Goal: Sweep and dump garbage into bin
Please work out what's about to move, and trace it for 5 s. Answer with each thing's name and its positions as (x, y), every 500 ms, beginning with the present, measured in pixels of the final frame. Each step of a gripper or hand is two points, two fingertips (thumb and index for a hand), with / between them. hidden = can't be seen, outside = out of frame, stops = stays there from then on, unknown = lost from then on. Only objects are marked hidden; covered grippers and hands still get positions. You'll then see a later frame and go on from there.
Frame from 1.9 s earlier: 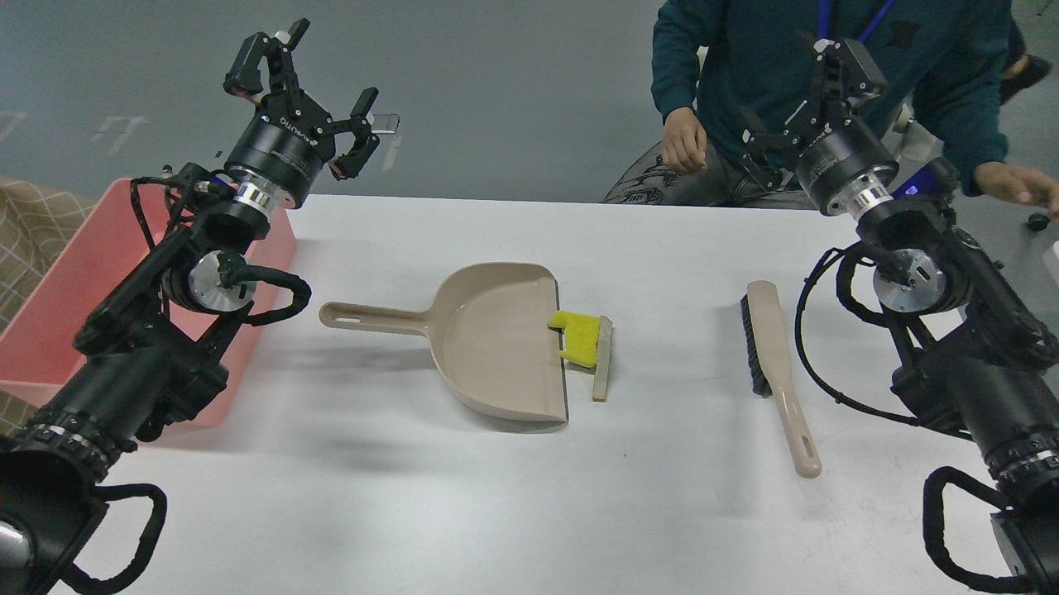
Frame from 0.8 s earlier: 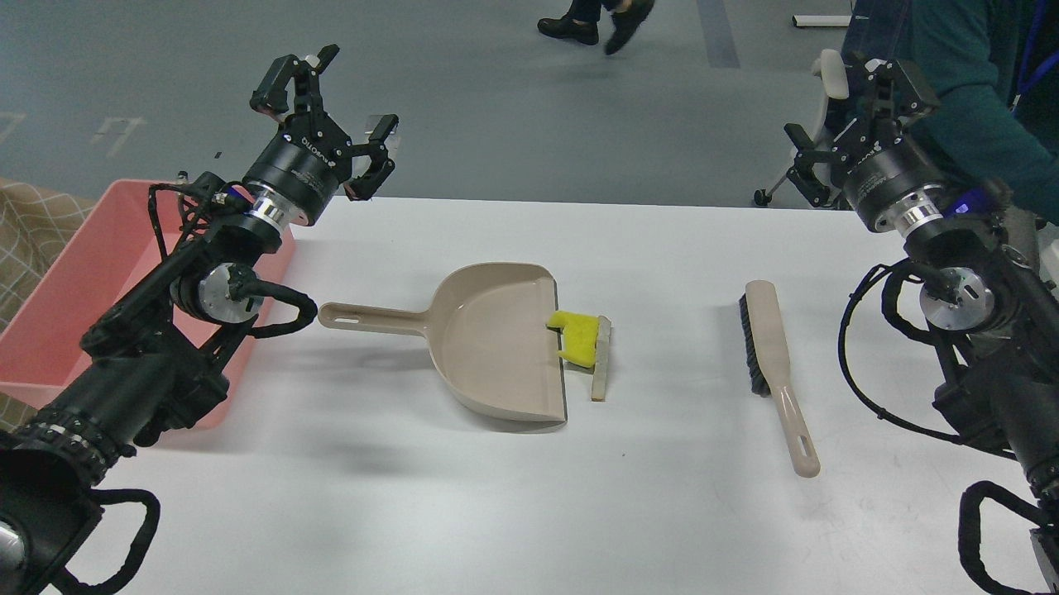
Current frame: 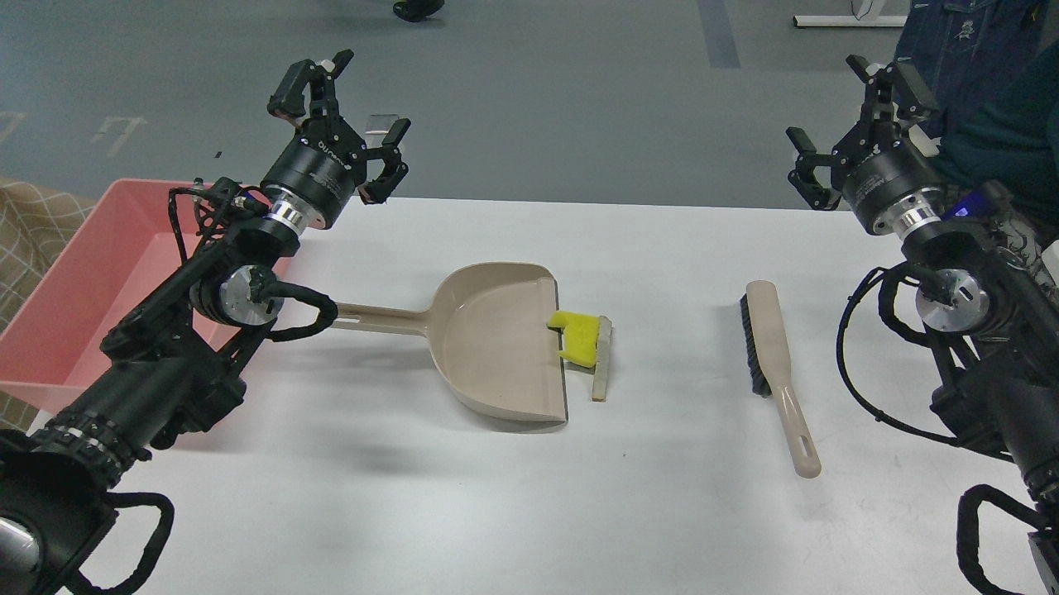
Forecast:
robot's left gripper: (348, 57)/(401, 119) (342, 39)/(396, 103) (353, 47)/(405, 113) (342, 52)/(395, 117) (351, 58)/(401, 122) (317, 76)/(347, 144) (338, 190)/(334, 231) (376, 295)/(353, 316) (365, 317)/(341, 345) (371, 313)/(351, 348) (377, 308)/(357, 344)
robot's right gripper: (854, 58)/(796, 124) (852, 59)/(794, 125) (852, 61)/(794, 126) (843, 65)/(787, 131) (849, 58)/(793, 125) (849, 63)/(794, 129) (859, 62)/(803, 129) (858, 65)/(803, 131) (859, 71)/(804, 137) stops

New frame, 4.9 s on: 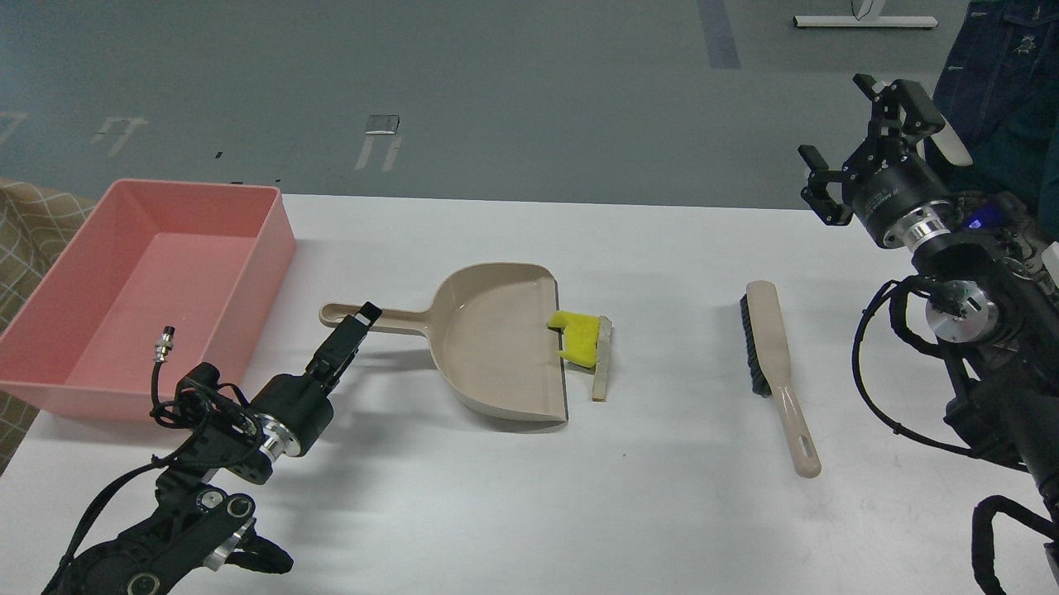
beige dustpan: (483, 337) (483, 337) (483, 337) (477, 337) (470, 327) (466, 316) (474, 319) (480, 326) stops
robot's left gripper: (375, 310)/(354, 346) (379, 300)/(359, 336) (378, 302)/(366, 323) (373, 310)/(373, 310) (367, 280)/(367, 280) (364, 262)/(364, 262) (373, 248)/(373, 248) (383, 258)/(383, 258) (392, 270)/(392, 270) stops
robot's right gripper: (861, 77)/(807, 142) (861, 76)/(806, 141) (860, 76)/(806, 142) (860, 74)/(806, 140) (858, 87)/(828, 157) (825, 238)/(853, 286) (863, 356)/(918, 380) (823, 392)/(877, 414) (785, 413)/(824, 426) (775, 419)/(809, 431) (767, 421)/(792, 430)

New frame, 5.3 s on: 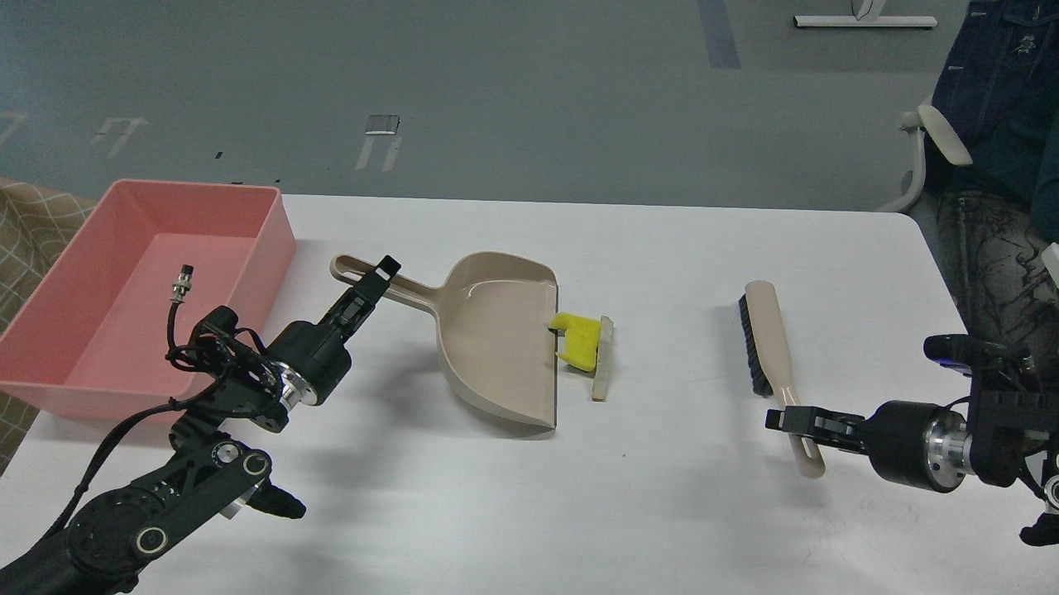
beige dustpan: (485, 332) (480, 334) (473, 338) (471, 338) (470, 339) (470, 339) (456, 299) (423, 242) (295, 182) (146, 214) (76, 226)
beige hand brush: (776, 367) (756, 364) (699, 365) (629, 364) (568, 354) (531, 330) (637, 291) (729, 265) (722, 292) (707, 301) (694, 301)
yellow and green sponge: (577, 339) (576, 340) (562, 342) (544, 344) (510, 342) (481, 342) (467, 300) (430, 242) (288, 182) (122, 212) (63, 224)
triangular bread slice: (602, 357) (602, 357) (588, 355) (569, 353) (536, 351) (508, 345) (498, 297) (468, 233) (331, 172) (173, 206) (115, 226)
robot's left gripper: (391, 269)/(391, 269) (383, 273)/(383, 273) (375, 279)/(375, 279) (375, 279)/(375, 279) (373, 282)/(373, 282) (372, 280)/(372, 280) (348, 266)/(348, 266) (308, 226)/(308, 226) (119, 132)/(119, 132) outside outside
robot's right gripper: (772, 424)/(780, 427) (765, 424)/(765, 424) (698, 431)/(698, 431) (647, 428)/(647, 428) (568, 417)/(568, 417) (547, 391)/(547, 391) (640, 307)/(640, 307) (734, 325)/(734, 325) (725, 345)/(725, 345) (711, 352)/(711, 353) (702, 351)/(703, 352)

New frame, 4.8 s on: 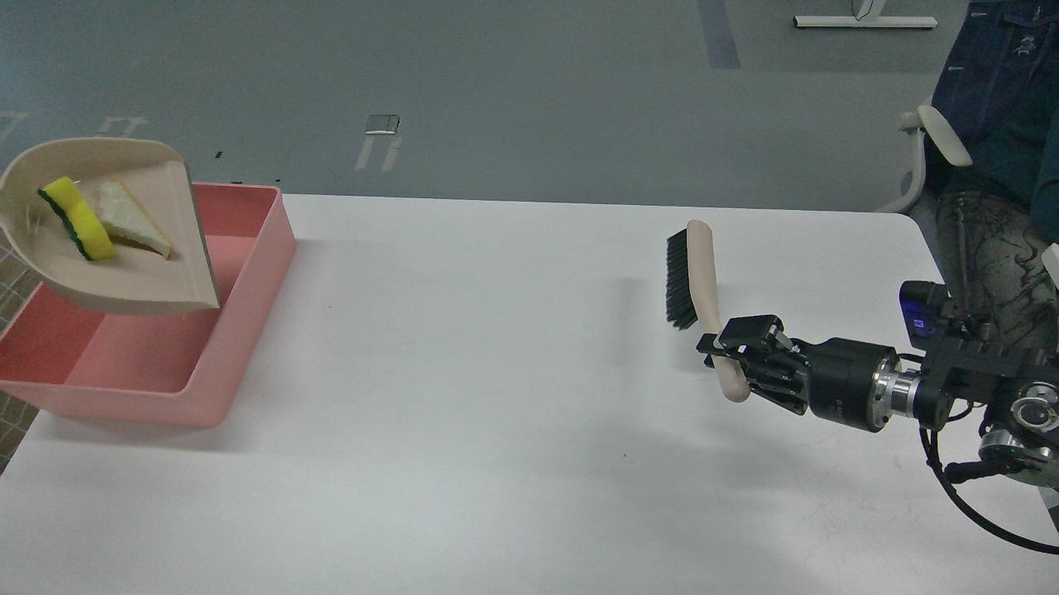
beige dustpan: (96, 223) (40, 223) (23, 182) (79, 70) (333, 109) (466, 186) (478, 235) (482, 276) (486, 295) (495, 313) (501, 331)
beige hand brush: (700, 299) (683, 303) (682, 300) (690, 302) (701, 304) (713, 309) (724, 316) (728, 328) (731, 333) stops
yellow and green sponge: (74, 218) (66, 242) (175, 288) (197, 297) stops
triangular bread slice: (129, 218) (111, 243) (210, 266) (230, 271) (230, 271) hidden (230, 271) stops
robot's left gripper: outside outside outside outside outside (319, 141)/(319, 141) (355, 201)/(355, 201) (361, 234)/(361, 234) (369, 260)/(369, 260) (385, 274)/(385, 274) (395, 274)/(394, 286)
robot's right gripper: (703, 350)/(703, 351) (686, 355)/(686, 356) (685, 350)/(686, 351) (692, 356)/(692, 357) (703, 356)/(704, 357) (714, 361)/(715, 362) (721, 368)/(722, 369) (732, 380)/(733, 381) (737, 393)/(739, 395) stops

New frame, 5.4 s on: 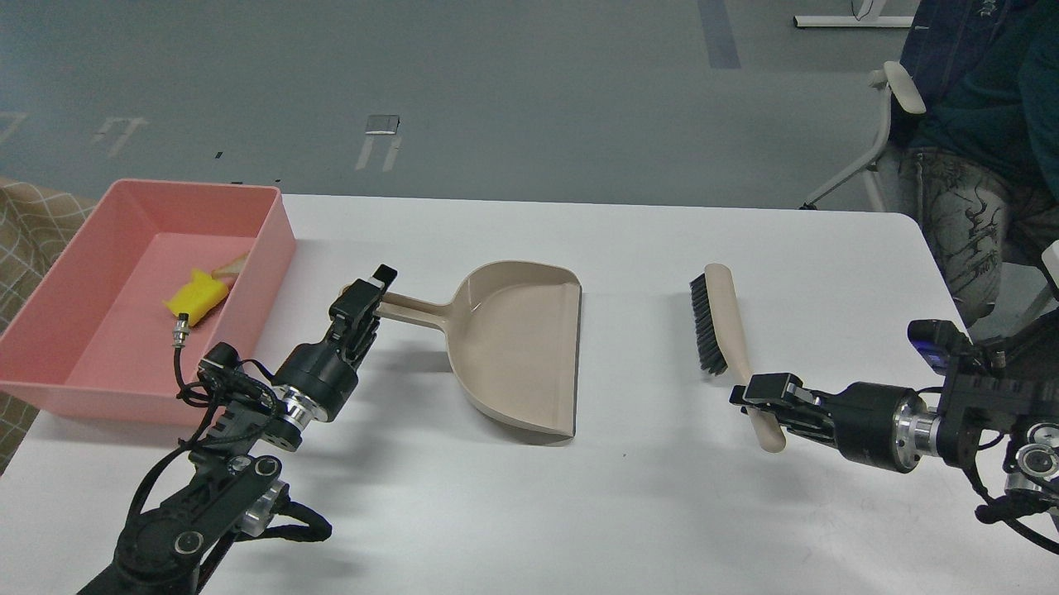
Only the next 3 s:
human hand on the left: outside outside (913, 215)/(895, 217) (855, 199)/(842, 201) (761, 180)/(752, 183) (685, 174)/(675, 180) (617, 172)/(606, 178)
human hand on the right: outside outside outside outside (1051, 236)/(1057, 243) (1051, 254)/(1057, 261) (1047, 269)/(1057, 278)
robot's left gripper: (388, 269)/(386, 300) (382, 284)/(379, 322) (388, 314)/(382, 350) (351, 335)/(348, 369) (138, 130)/(212, 194) outside/(151, 18) (288, 6)/(332, 86)
robot's right gripper: (732, 398)/(739, 403) (729, 402)/(750, 419) (740, 393)/(781, 426) (812, 336)/(854, 371) (982, 87)/(973, 160) outside/(1020, 86) (949, 9)/(903, 91)

